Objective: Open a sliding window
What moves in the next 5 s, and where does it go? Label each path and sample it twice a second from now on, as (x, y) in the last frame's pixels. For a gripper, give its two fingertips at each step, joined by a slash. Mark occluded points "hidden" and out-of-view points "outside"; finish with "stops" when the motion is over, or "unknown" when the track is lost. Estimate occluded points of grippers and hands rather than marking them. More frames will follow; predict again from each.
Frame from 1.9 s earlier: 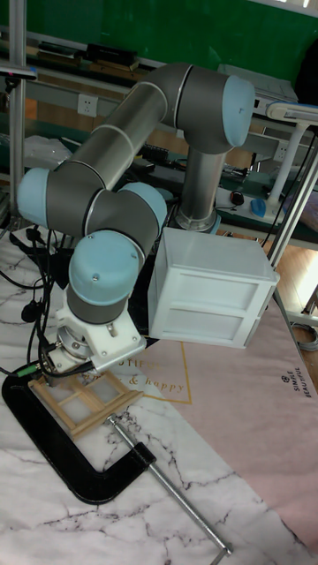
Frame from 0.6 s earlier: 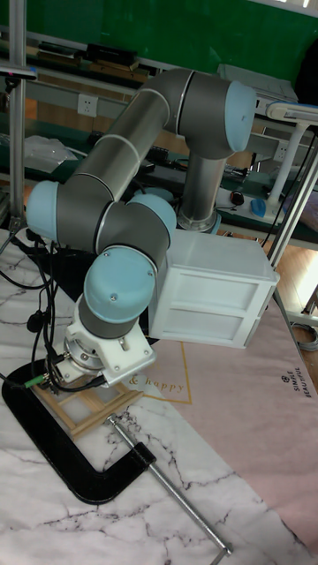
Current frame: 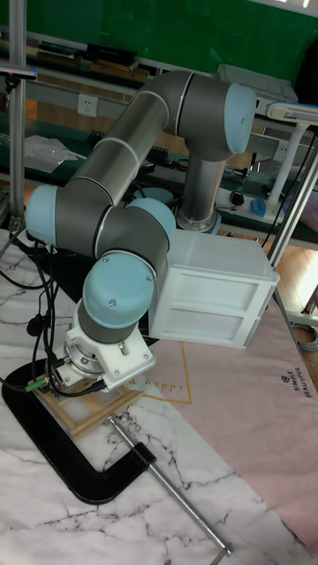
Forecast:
robot gripper: (66, 384)/(110, 357) (68, 385)/(111, 358) (70, 386)/(113, 358) (70, 385)/(113, 358) (70, 386)/(114, 358) (70, 387)/(113, 359) (69, 389)/(113, 362) (68, 391)/(111, 363) stops

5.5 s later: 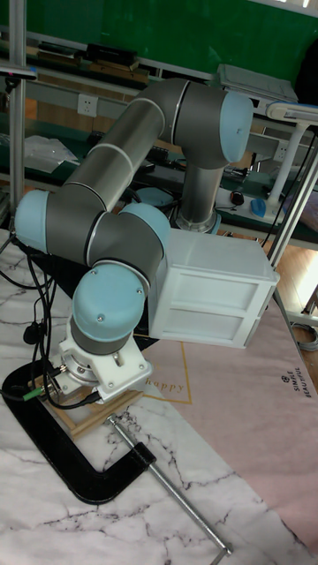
small wooden sliding window: (84, 393) (84, 393) (84, 393) (84, 393) (84, 393) (84, 393) (84, 393) (86, 395) (87, 398) (89, 400) (91, 402)
black C-clamp: (89, 454) (89, 454) (89, 454) (89, 454) (89, 454) (89, 454) (89, 454) (91, 457) (93, 460) (95, 462) (97, 464)
robot gripper: (67, 391)/(110, 363) (67, 391)/(110, 364) (67, 391)/(110, 364) (67, 392)/(110, 364) (67, 393)/(111, 365) (68, 394)/(112, 367) (69, 396)/(113, 368) (71, 399)/(115, 371) (73, 402)/(117, 374) (75, 405)/(119, 376) (77, 408)/(121, 378)

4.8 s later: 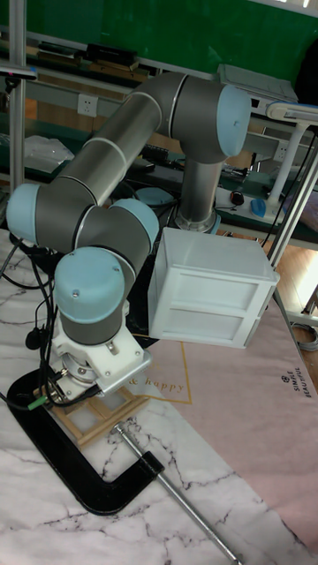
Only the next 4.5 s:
small wooden sliding window: (90, 402) (91, 402) (92, 403) (93, 404) (94, 406) stops
black C-clamp: (97, 464) (98, 465) (99, 466) (100, 467) (101, 468) stops
robot gripper: (77, 407)/(120, 377) (79, 411)/(123, 381) (83, 416)/(127, 385) (87, 417)/(131, 386) (92, 414)/(136, 384) (97, 412)/(142, 382) (101, 407)/(151, 390) (105, 403)/(162, 401) (104, 402)/(160, 407) (103, 402)/(160, 410)

